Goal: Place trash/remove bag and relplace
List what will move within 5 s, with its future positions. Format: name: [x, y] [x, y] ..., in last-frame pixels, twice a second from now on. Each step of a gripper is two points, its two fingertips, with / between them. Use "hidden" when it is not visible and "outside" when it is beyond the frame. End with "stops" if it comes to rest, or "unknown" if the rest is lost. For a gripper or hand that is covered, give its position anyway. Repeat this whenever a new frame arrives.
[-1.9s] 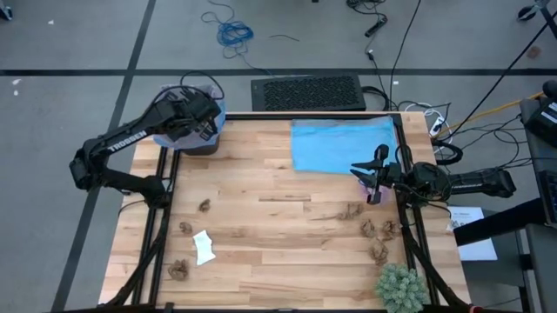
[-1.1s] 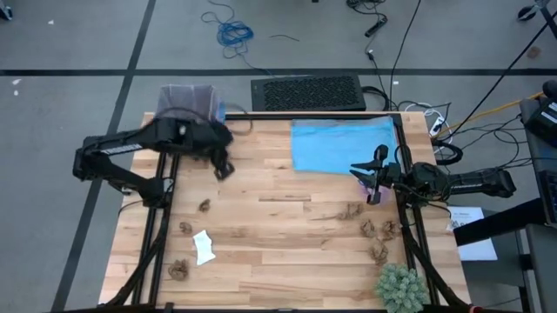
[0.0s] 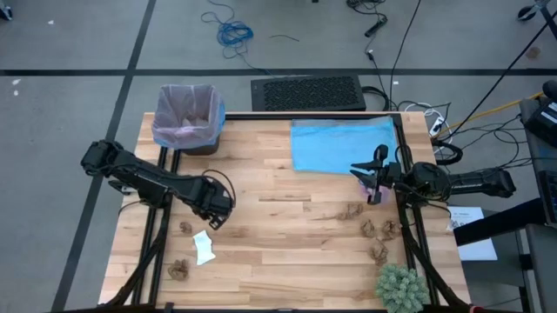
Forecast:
robot's left gripper: [205, 209]/[207, 211] [203, 205]/[209, 210] [220, 199]/[220, 199] [210, 128]/[210, 128] [191, 106]/[191, 106] [186, 111]/[186, 112] [186, 112]/[192, 118] [192, 119]/[199, 124] [207, 168]/[211, 176] [194, 212]/[197, 220] [185, 224]/[186, 232]

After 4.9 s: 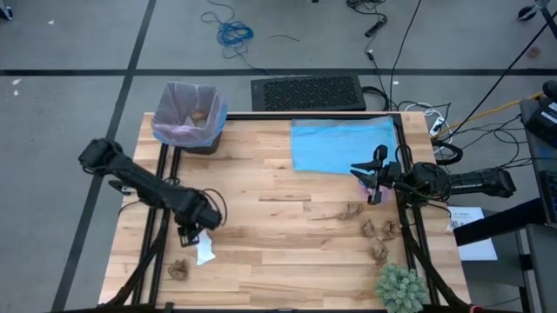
robot's left gripper: [184, 221]/[185, 230] [180, 223]/[182, 230] [204, 229]/[204, 229] [227, 151]/[227, 151] [195, 100]/[195, 100] [193, 110]/[197, 115] [187, 102]/[194, 110] [226, 163]/[226, 164] [198, 224]/[198, 224] [188, 266]/[188, 269] [178, 269]/[179, 281]

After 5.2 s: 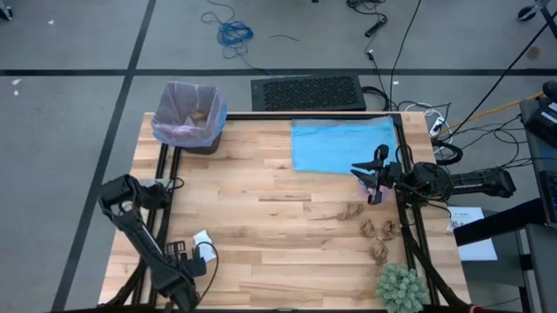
robot's left gripper: [179, 264]/[180, 276] [204, 252]/[204, 253] [227, 164]/[227, 164] [199, 115]/[200, 115] [185, 103]/[193, 109] [213, 139]/[217, 144] [216, 208]/[216, 209] [210, 239]/[210, 239] [213, 239]/[209, 245] stops

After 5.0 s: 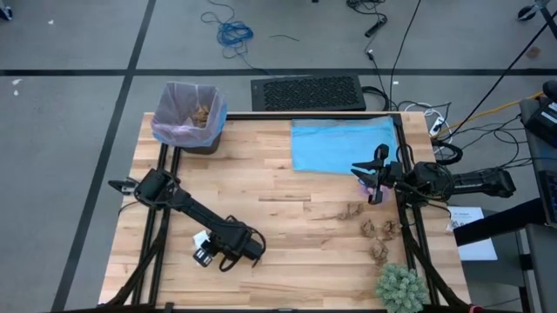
small trash bin with lilac liner: [190, 117] [190, 117] [190, 117] [190, 117] [190, 117] [190, 117] [190, 117] [190, 117] [190, 117] [195, 119] [202, 122]
white paper scrap: [204, 248] [201, 250] [195, 256] [207, 243] hidden hidden [199, 113] hidden hidden hidden hidden
robot's left gripper: [213, 239]/[208, 246] [207, 241]/[202, 246] [197, 247]/[197, 247] [207, 233]/[207, 233] [233, 141]/[233, 141] [199, 98]/[199, 98] [189, 104]/[189, 104] [182, 100]/[189, 106] [199, 106]/[199, 107] [209, 118]/[209, 118] [226, 131]/[226, 131]

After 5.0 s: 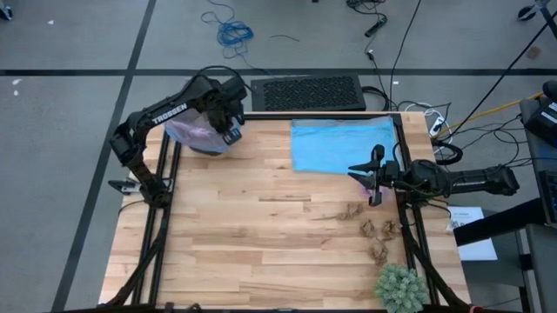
small trash bin with lilac liner: [202, 122] [223, 142] [235, 160] [245, 176] stops
robot's left gripper: [226, 131]/[226, 131] [239, 154]/[239, 154] [244, 182]/[244, 182] [266, 198]/[266, 198] [271, 182]/[271, 182] [265, 175]/[265, 175] [262, 180]/[262, 180] [243, 173]/[243, 173] stops
robot's right gripper: [347, 172]/[348, 168] [347, 172]/[348, 168] [348, 174]/[348, 169] [348, 173]/[348, 169] [351, 170]/[352, 166] [348, 174]/[351, 162] [364, 190]/[370, 178] [374, 198]/[383, 186] [370, 204]/[378, 195] [363, 195]/[363, 194] [343, 175]/[343, 175]

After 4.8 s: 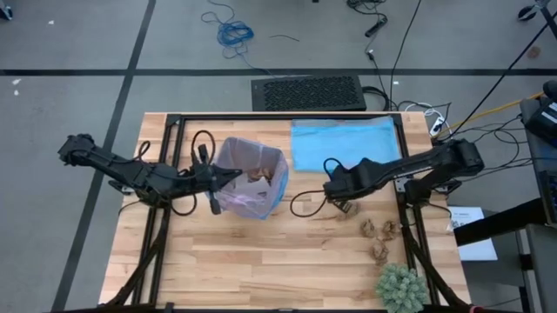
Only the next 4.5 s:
small trash bin with lilac liner: [246, 178] [246, 178] [246, 178] [246, 178] [246, 178] [247, 177] [246, 192] [248, 202] stops
small brown paper wad: [258, 176] [258, 176] [258, 176] hidden hidden hidden hidden [265, 190] stops
small brown paper wad: [262, 176] [262, 176] [262, 176] hidden hidden hidden hidden [267, 192] stops
large brown paper wad: [265, 175] [265, 175] [265, 175] hidden hidden hidden [265, 196] [267, 194] stops
white paper scrap: [254, 187] [254, 187] [254, 187] hidden hidden hidden [259, 208] [261, 207] stops
crumpled pink plastic: hidden [313, 156] [256, 155] [249, 163] [243, 171] [242, 175] [240, 190] [241, 199] stops
robot's left gripper: [243, 172]/[243, 172] [240, 169]/[240, 169] [228, 159]/[228, 159] [230, 161]/[230, 161] stops
robot's right gripper: [350, 185]/[350, 185] [314, 163]/[314, 163] [260, 162]/[260, 162] [247, 177]/[248, 168] [251, 178]/[252, 163] [241, 166]/[241, 166] [251, 171]/[251, 171] [257, 171]/[257, 171] [310, 184]/[310, 184] [338, 202]/[339, 202]

